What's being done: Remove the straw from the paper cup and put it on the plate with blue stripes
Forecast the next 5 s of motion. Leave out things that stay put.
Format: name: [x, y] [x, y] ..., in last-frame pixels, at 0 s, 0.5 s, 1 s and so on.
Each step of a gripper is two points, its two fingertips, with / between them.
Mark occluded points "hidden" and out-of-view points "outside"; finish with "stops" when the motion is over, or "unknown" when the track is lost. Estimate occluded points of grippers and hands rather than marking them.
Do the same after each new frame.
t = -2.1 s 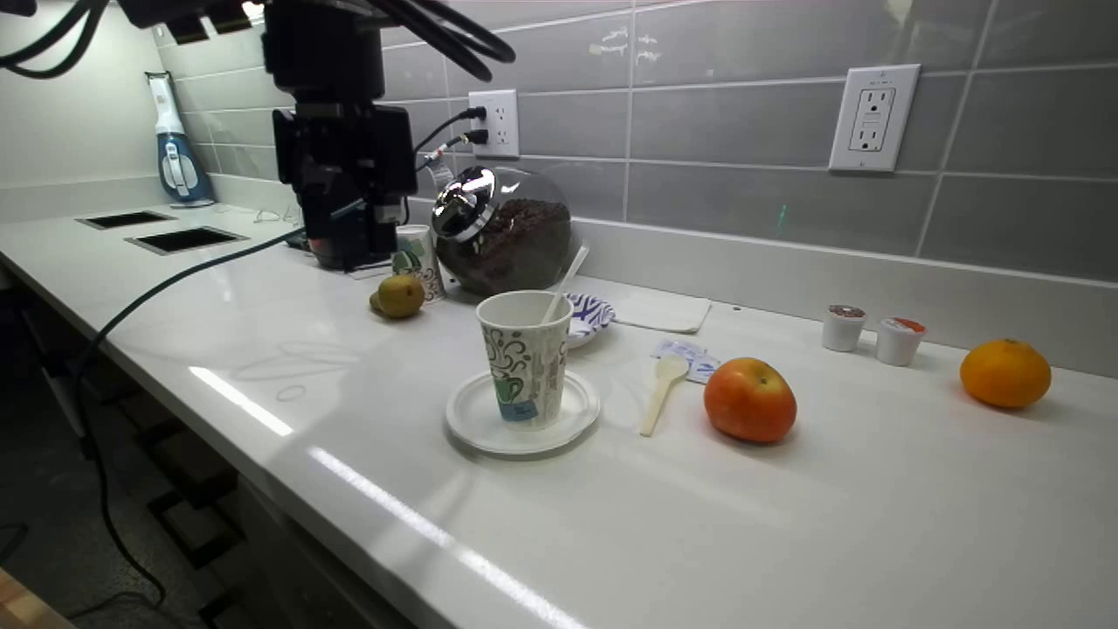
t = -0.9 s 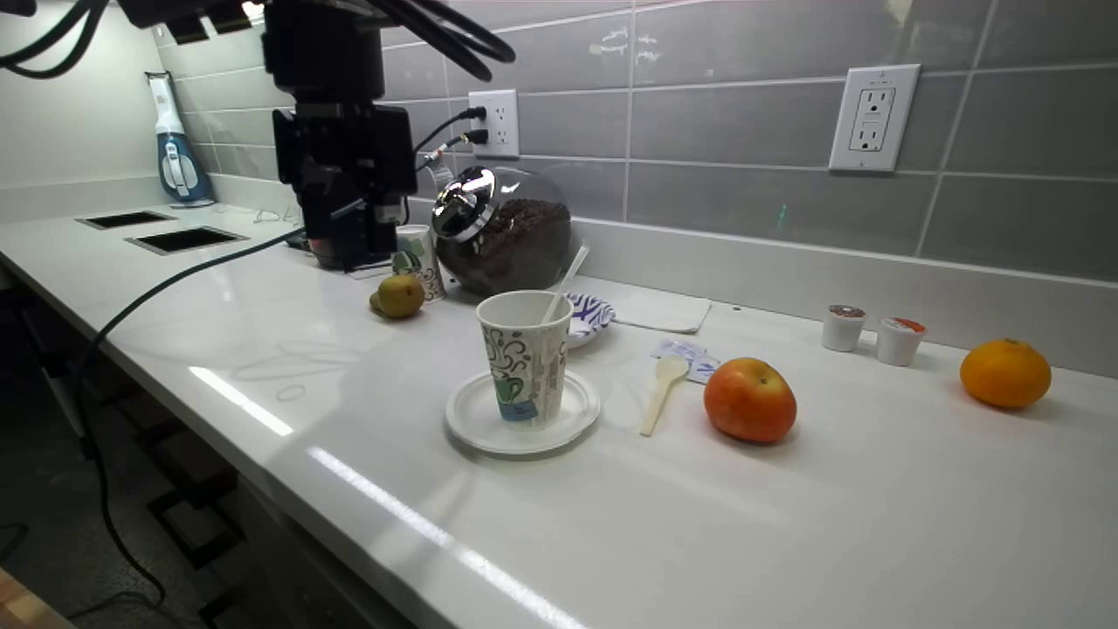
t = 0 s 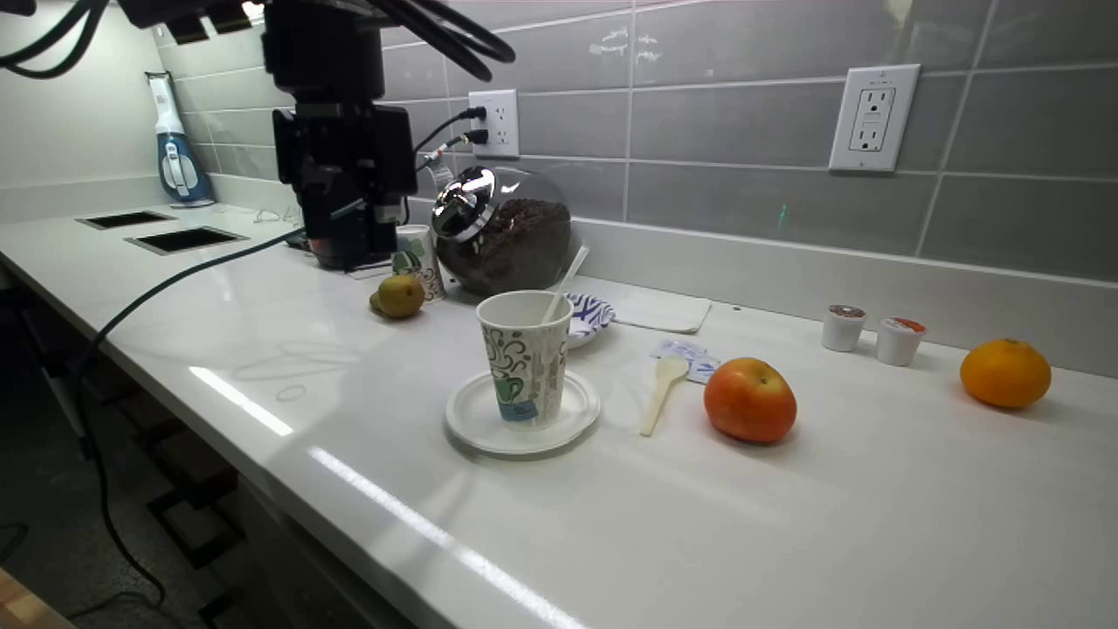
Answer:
gripper: [384, 251]/[326, 239] [384, 251]/[326, 239] [432, 244]/[374, 237] [561, 189]/[487, 196] [601, 199]/[528, 200] [606, 194]/[537, 194] [599, 239]/[536, 231] [590, 271]/[549, 262] [590, 272]/[562, 265] [579, 270]/[571, 268] [571, 251]/[566, 250]

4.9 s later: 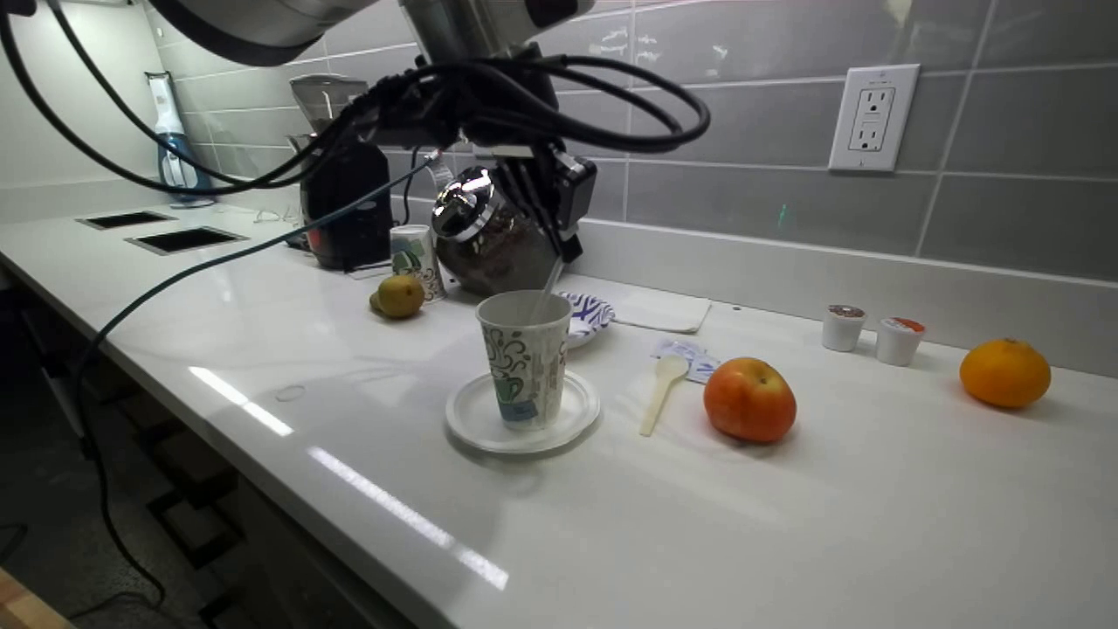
white straw: [531, 320] [539, 277] [538, 209] [538, 141] [539, 159] [540, 178] [548, 207] [545, 214] [543, 211] [543, 209] [538, 220]
gripper: [572, 256]/[567, 255] [573, 204]/[568, 203] [572, 127]/[567, 128] [556, 51]/[551, 53] [525, 80]/[520, 81] [558, 111]/[552, 111] [576, 151]/[571, 151] [565, 157]/[560, 156] [583, 149]/[578, 147] [585, 155]/[581, 152] [583, 182]/[580, 179]

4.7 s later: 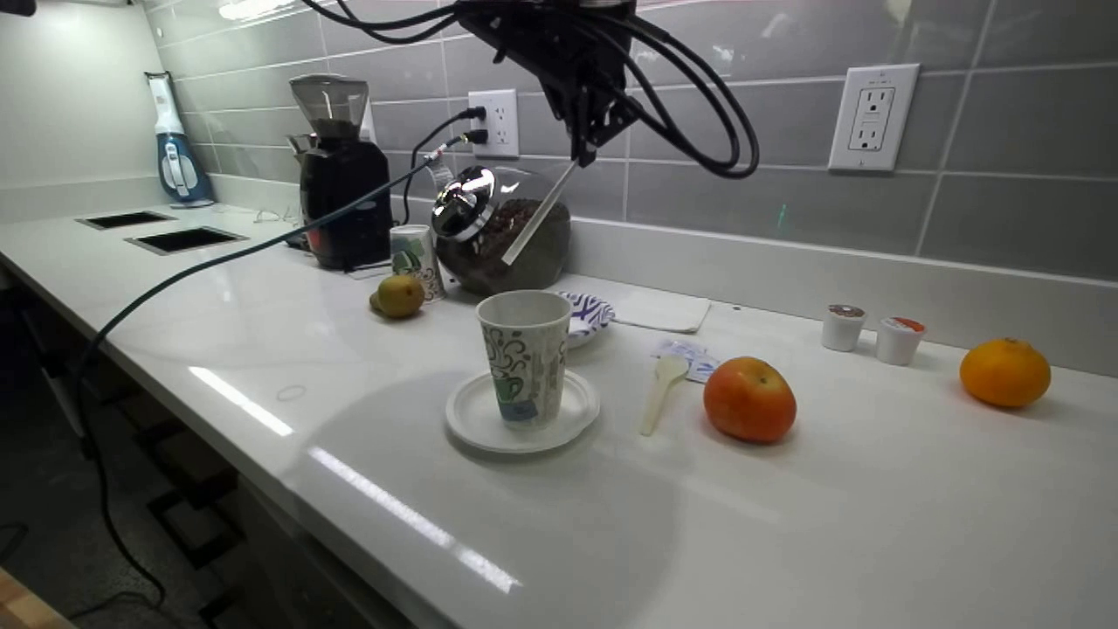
white straw: [543, 208] [535, 226] [530, 246] [545, 278] [558, 280] [552, 268] [545, 274] [542, 276] [542, 281] [548, 308] [550, 309]
gripper: [586, 164]/[582, 161] [577, 188]/[574, 185] [577, 223]/[575, 219] [593, 265]/[591, 261] [609, 270]/[607, 266] [602, 262]/[601, 257] [595, 271]/[594, 267] [590, 276]/[589, 271] [591, 282]/[590, 277] [597, 311]/[588, 278] [619, 282]/[586, 226]

